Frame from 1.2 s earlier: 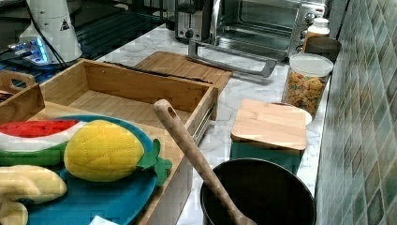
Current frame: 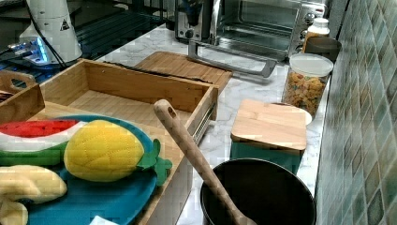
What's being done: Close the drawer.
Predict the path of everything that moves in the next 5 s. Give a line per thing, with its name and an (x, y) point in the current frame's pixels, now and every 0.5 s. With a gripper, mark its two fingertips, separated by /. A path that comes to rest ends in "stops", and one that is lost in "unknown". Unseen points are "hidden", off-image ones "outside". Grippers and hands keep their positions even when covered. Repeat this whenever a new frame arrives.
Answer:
wooden drawer: (129, 99) (129, 99) (129, 99) (129, 99) (129, 99) (124, 103) (113, 113) (95, 129) (77, 145) stops
black robot gripper: (192, 25)/(195, 25) (186, 40)/(190, 41) (180, 55)/(184, 56) (172, 65)/(176, 66) (162, 72)/(167, 73) (153, 77)/(158, 78) (142, 87)/(147, 88) (126, 103)/(131, 104) (110, 119)/(115, 120) (108, 119)/(114, 120) (107, 120)/(112, 121)

